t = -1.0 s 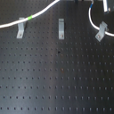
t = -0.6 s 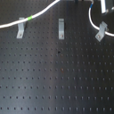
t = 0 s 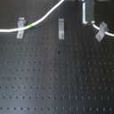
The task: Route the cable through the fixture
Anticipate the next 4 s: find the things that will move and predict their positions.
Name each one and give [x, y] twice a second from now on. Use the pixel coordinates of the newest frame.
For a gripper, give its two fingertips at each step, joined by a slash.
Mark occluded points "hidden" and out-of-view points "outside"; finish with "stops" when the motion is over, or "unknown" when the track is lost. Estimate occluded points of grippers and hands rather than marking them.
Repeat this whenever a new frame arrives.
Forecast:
white cable with colored tape marks: [55, 7] [57, 6] [58, 8] [58, 11] [57, 13] [57, 15] [57, 17] [57, 18] [57, 19]
robot gripper: outside [72, 5]/[72, 2] [66, 10]/[66, 7] [64, 13]/[64, 10] [63, 15]/[63, 13] [60, 17]/[60, 15] [57, 19]/[57, 16] [55, 20]/[55, 17] [53, 21]/[53, 18]

